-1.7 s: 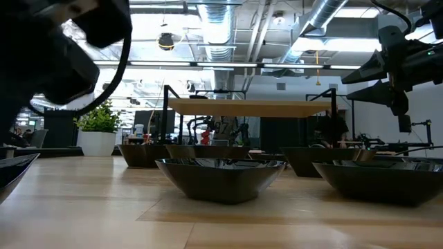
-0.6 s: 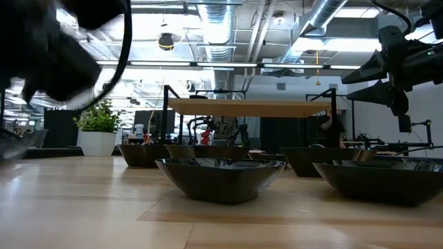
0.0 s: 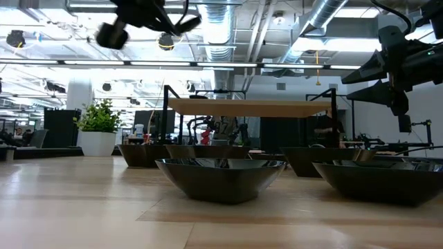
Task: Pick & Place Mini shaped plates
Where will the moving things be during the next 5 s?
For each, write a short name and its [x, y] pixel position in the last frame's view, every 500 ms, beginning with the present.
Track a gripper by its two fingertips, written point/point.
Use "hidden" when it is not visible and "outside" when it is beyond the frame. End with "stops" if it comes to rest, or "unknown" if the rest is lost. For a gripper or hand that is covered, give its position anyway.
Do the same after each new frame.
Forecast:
small black dish: [187, 26] [194, 55] [201, 83] [200, 86] [195, 89] [200, 95] [200, 93] [200, 95] stops
robot's left gripper: [175, 35]/[175, 35] [189, 58]/[189, 58] [195, 84]/[195, 84] [192, 86]/[192, 86] [186, 89]/[186, 89] [190, 94]/[190, 94] [191, 92]/[191, 92] [191, 93]/[191, 93] [192, 94]/[194, 93] [197, 74]/[201, 71] [204, 25]/[208, 21]

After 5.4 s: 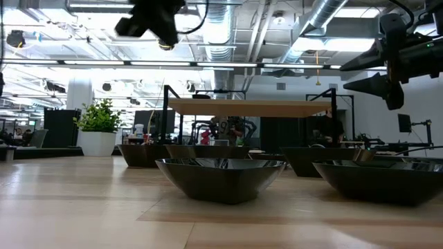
black square bowl: [343, 160] [343, 160] [343, 160] [343, 160] [343, 160] [343, 160] [343, 160] [343, 160] [344, 160] [342, 158] [329, 119]
robot's left gripper: [172, 48]/[175, 45] [135, 78]/[137, 74] [109, 108]/[111, 105] [106, 106]/[108, 103] stops
robot's right gripper: [340, 70]/[343, 86] [340, 66]/[342, 84] [342, 40]/[339, 61] [351, 42]/[350, 59] [371, 103]/[380, 111] [363, 129]/[381, 136] [353, 149]/[370, 152] [346, 158]/[362, 160] [349, 158]/[358, 159] [353, 156]/[355, 157] [356, 130]/[356, 130]

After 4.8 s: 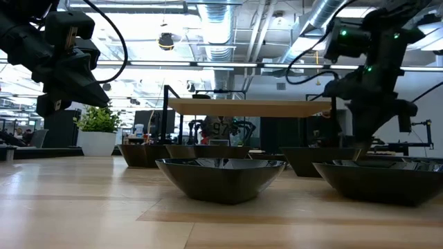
black square bowl: [339, 154] [315, 68] [279, 72] [244, 76] [244, 91] [244, 91] [244, 93] [243, 95] stops
robot's left gripper: [106, 106]/[107, 103] [108, 104]/[109, 100] [109, 103]/[110, 99] [110, 101]/[111, 97] [110, 101]/[111, 97] [110, 101]/[111, 97] [111, 99]/[112, 95] [112, 97]/[113, 93] stops
robot's right gripper: [353, 143]/[353, 143] [327, 74]/[327, 75] [280, 36]/[280, 36] [254, 78]/[254, 79] [254, 93]/[254, 93] [254, 93]/[254, 93] [254, 93]/[254, 93] [254, 95]/[254, 95] [251, 94]/[253, 96] [263, 60]/[264, 62] [323, 45]/[324, 49]

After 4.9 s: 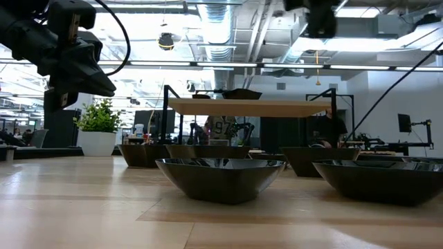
black square bowl: [320, 162] [320, 162] [320, 162] [320, 162] [320, 162] [320, 162] [327, 159] [318, 114] [281, 45] [257, 24] [246, 31]
robot's left gripper: [113, 95]/[115, 91] [113, 95]/[115, 91] [112, 96]/[113, 92] [113, 94]/[114, 90] [113, 94]/[114, 89] [113, 93]/[114, 89] [113, 93]/[114, 89] [115, 91]/[115, 87] [119, 50]/[118, 45] [106, 31]/[104, 27] [103, 21]/[100, 16]
robot's right gripper: [311, 35]/[311, 39] [332, 88]/[332, 91] [336, 123]/[336, 128] [338, 154]/[336, 160] [333, 160]/[332, 165] [332, 161]/[332, 163] [335, 161]/[335, 162] [318, 116]/[318, 117] [293, 47]/[293, 47] [268, 29]/[268, 29] [250, 39]/[250, 39]

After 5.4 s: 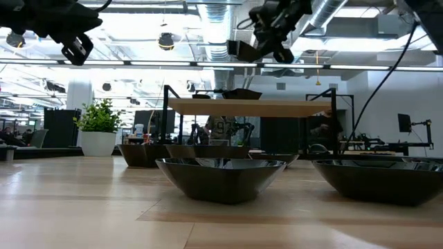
black square bowl: [244, 51] [246, 60] [243, 78] [241, 87] [241, 91] stops
robot's left gripper: [102, 24]/[99, 19] [102, 25]/[99, 20] [102, 25]/[99, 20] [102, 25]/[99, 20] [102, 25]/[99, 20] [102, 25]/[99, 21] [102, 25]/[99, 21] [103, 27]/[100, 23] [104, 20]/[101, 16] outside outside
robot's right gripper: [254, 59]/[254, 59] [258, 67]/[258, 67] [255, 83]/[255, 83] [255, 90]/[255, 90] [253, 94]/[253, 94] [253, 94]/[254, 95] [261, 80]/[263, 81] outside/[276, 1] outside outside/[323, 3] [362, 4]/[361, 9]

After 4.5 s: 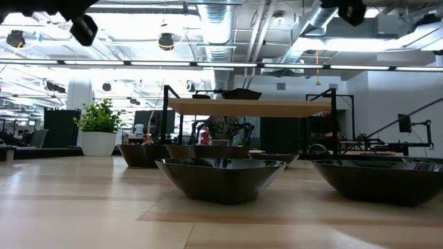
robot's left gripper: outside outside [155, 21]/[154, 15] [150, 91]/[152, 89] [120, 122]/[122, 120] [120, 124]/[122, 122] [121, 126]/[126, 122] [128, 127]/[137, 119] [142, 133]/[153, 123] [131, 150]/[143, 144] [129, 159]/[139, 155]
robot's right gripper: outside/[323, 3] [362, 4]/[361, 9] [372, 20]/[371, 25] stops

